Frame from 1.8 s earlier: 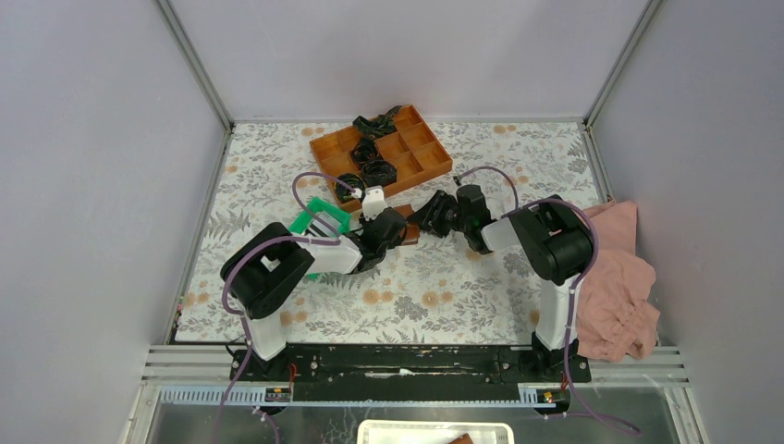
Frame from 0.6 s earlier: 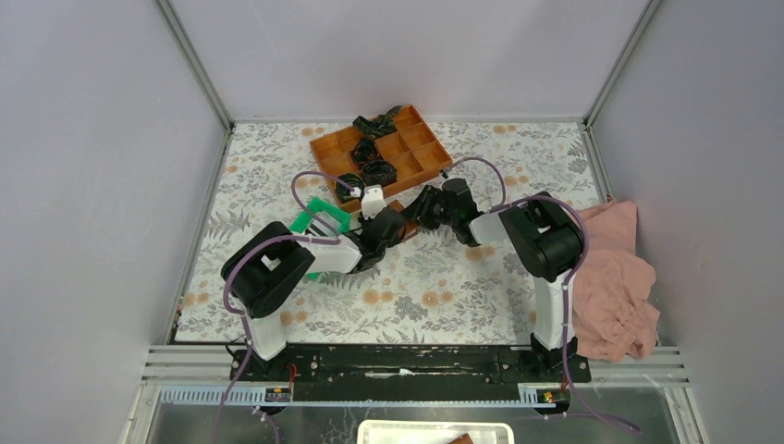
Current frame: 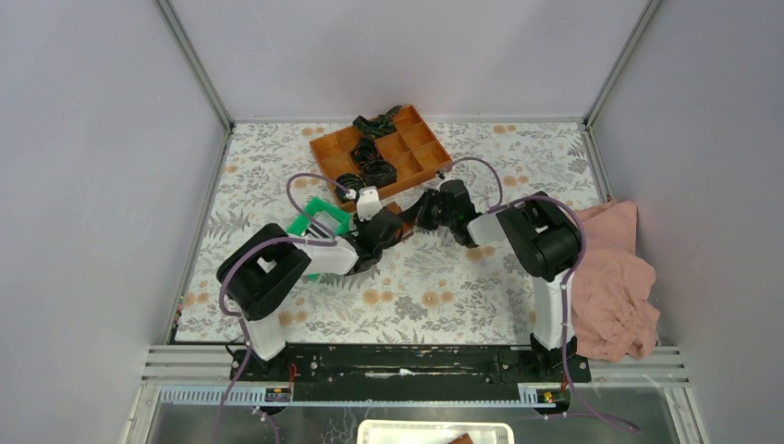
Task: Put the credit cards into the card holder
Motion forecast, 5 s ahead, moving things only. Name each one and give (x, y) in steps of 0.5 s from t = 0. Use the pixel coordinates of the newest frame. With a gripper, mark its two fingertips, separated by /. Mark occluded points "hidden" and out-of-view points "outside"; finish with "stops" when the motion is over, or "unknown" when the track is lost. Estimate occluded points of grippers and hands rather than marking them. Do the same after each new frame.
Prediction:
brown leather card holder: (394, 223) (392, 242) (400, 250) (402, 252) (402, 253) (402, 253) (401, 254) (399, 256) stops
robot's left gripper: (377, 234)/(388, 232) (364, 249)/(379, 245) (365, 249)/(377, 245) (374, 247)/(384, 244) (374, 250)/(383, 248) (375, 250)/(383, 248) (377, 251)/(385, 249) (378, 250)/(386, 249) (380, 250)/(388, 249) stops
robot's right gripper: (401, 218)/(401, 218) (400, 237)/(400, 237) (411, 247)/(411, 247) (410, 248)/(410, 249) (408, 247)/(410, 249) (406, 246)/(409, 249) (405, 246)/(408, 249) (401, 250)/(404, 253) stops

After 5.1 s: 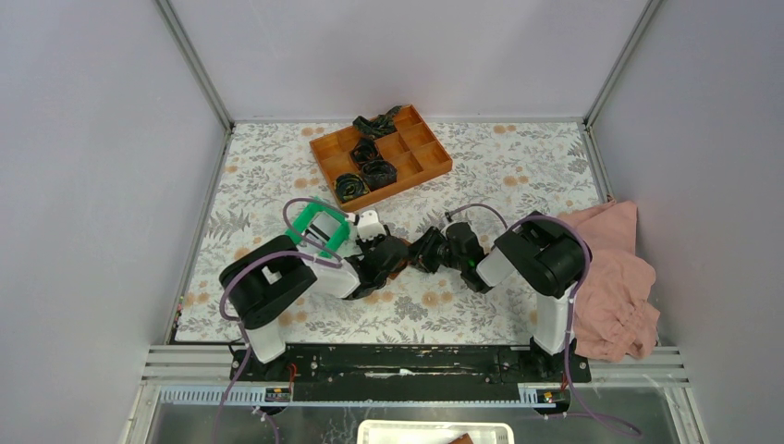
brown leather card holder: (393, 258) (392, 262) (400, 258) (403, 256) (412, 257) (417, 259) (420, 260) (423, 261) (425, 261) stops
robot's left gripper: (384, 248)/(392, 246) (377, 261)/(387, 258) (383, 262)/(388, 261) (386, 262)/(389, 261) (399, 270)/(402, 269) (405, 274)/(408, 273) (407, 275)/(410, 274) (410, 276)/(413, 274) stops
robot's right gripper: (397, 254)/(400, 257) (395, 258)/(398, 260) (404, 252)/(407, 254) (404, 251)/(407, 253) (404, 249)/(409, 253) (406, 245)/(414, 250) (419, 237)/(430, 242) (427, 238)/(436, 243) (430, 244)/(439, 247) (433, 248)/(440, 251) (434, 251)/(441, 254)

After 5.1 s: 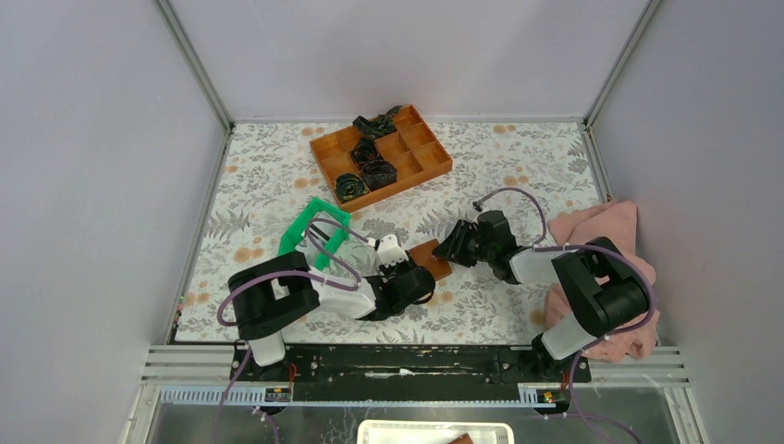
robot's right gripper: (434, 252)/(441, 255) (434, 253)/(441, 256) (436, 256)/(442, 259) (439, 259)/(444, 262) (440, 259)/(443, 262) (436, 258)/(441, 261) (435, 259)/(439, 262) (433, 258)/(437, 261) (430, 256)/(434, 258) (429, 257)/(435, 259) (426, 266)/(434, 268)

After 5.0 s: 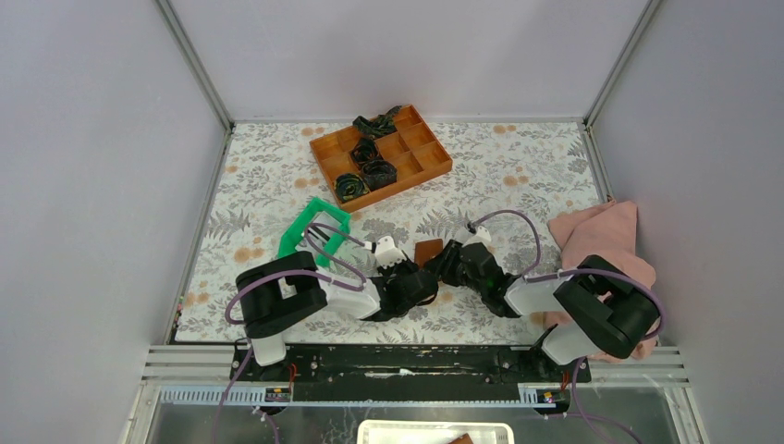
robot's left gripper: (412, 271)/(413, 270) (412, 272)/(414, 271) (412, 272)/(414, 271) (406, 276)/(417, 271) (393, 277)/(402, 273) (388, 269)/(397, 266) (390, 264)/(399, 261) (397, 260)/(405, 258) (403, 258)/(411, 257) stops
robot's right gripper: (426, 266)/(434, 269) (433, 278)/(447, 283) (458, 280)/(468, 285) (464, 270)/(467, 272) (456, 261)/(459, 262) (452, 258)/(455, 259) stops

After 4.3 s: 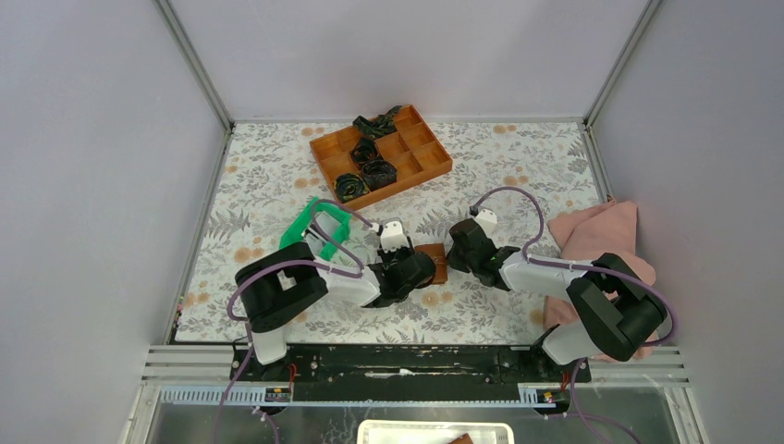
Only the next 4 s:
robot's left gripper: (404, 258)/(412, 256) (407, 256)/(415, 254) (406, 256)/(418, 254) (405, 257)/(417, 254) (405, 258)/(417, 254) (390, 263)/(406, 257) (370, 266)/(390, 260) (356, 241)/(384, 236) (354, 232)/(387, 228)
robot's right gripper: (448, 255)/(451, 256) (450, 258)/(453, 259) (452, 258)/(455, 259) (451, 257)/(457, 259) (452, 256)/(459, 258) (453, 255)/(461, 257) (461, 247)/(473, 252) (472, 215)/(497, 223) (483, 210)/(512, 221)

